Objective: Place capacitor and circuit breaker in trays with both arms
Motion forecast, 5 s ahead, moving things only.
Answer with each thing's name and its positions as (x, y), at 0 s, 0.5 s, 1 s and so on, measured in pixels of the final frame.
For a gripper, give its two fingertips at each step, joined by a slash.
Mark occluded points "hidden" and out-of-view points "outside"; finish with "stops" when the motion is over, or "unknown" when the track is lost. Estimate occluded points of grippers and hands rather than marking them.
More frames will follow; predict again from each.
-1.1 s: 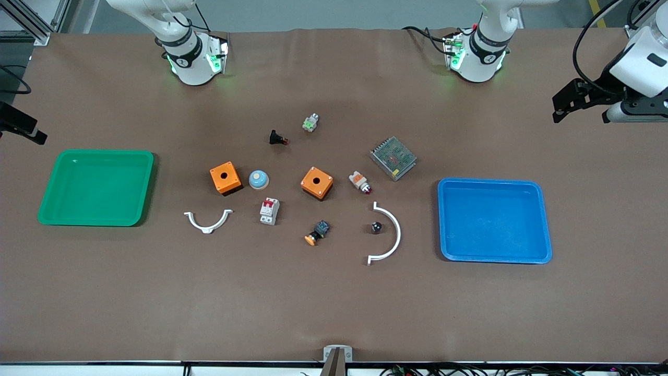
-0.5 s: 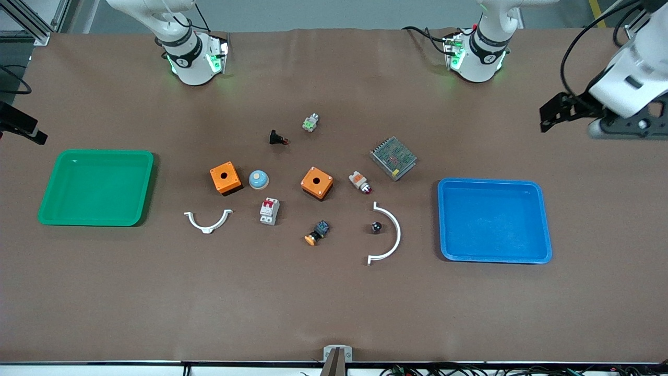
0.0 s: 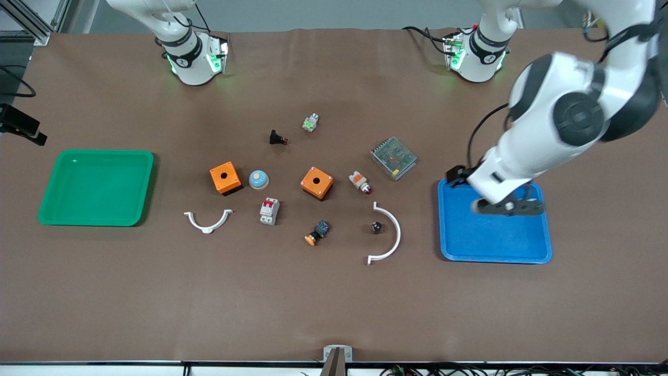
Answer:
white circuit breaker with red switches: (269, 211) (269, 211) (269, 211) (269, 211) (269, 211) (269, 211) (253, 208) (197, 196) (146, 190) (97, 188) (93, 187)
small black capacitor: (376, 227) hidden hidden hidden hidden hidden (483, 232) (489, 223) (493, 222) stops
robot's left gripper: (453, 186)/(490, 187) (387, 215)/(418, 212) (370, 227)/(392, 224) (368, 227)/(383, 225) (374, 233)/(384, 232) (435, 248)/(447, 246) (494, 234)/(505, 233) (492, 226)/(502, 224) (494, 230)/(516, 228) (549, 224)/(589, 219) (568, 175)/(613, 172)
robot's right gripper: outside/(44, 141) (41, 153)/(86, 151) (174, 185)/(209, 183) (223, 205)/(253, 205) (242, 206)/(270, 208) (253, 208)/(280, 210) (265, 208)/(276, 209) (217, 196)/(230, 198) (74, 183)/(89, 184) (63, 184)/(76, 184) (89, 184)/(100, 184)

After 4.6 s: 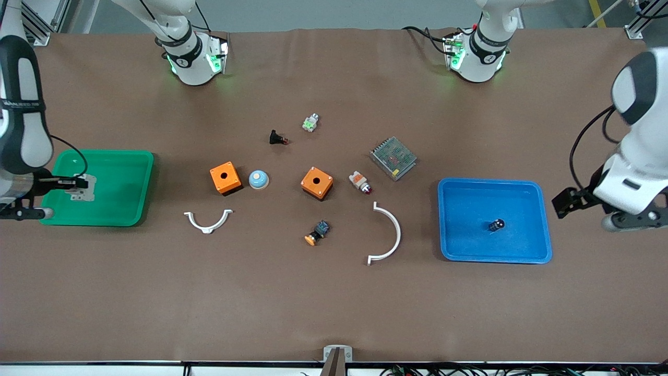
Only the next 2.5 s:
white circuit breaker with red switches: (83, 187) (97, 188) (108, 188) stops
robot's left gripper: (561, 214)/(603, 210) (569, 162)/(615, 161) (561, 143)/(607, 142) (554, 134)/(599, 134) stops
robot's right gripper: (73, 184)/(85, 184) (94, 185)/(105, 185) (87, 186)/(110, 186) (90, 178)/(122, 181) (60, 145)/(97, 147) (15, 140)/(58, 142)

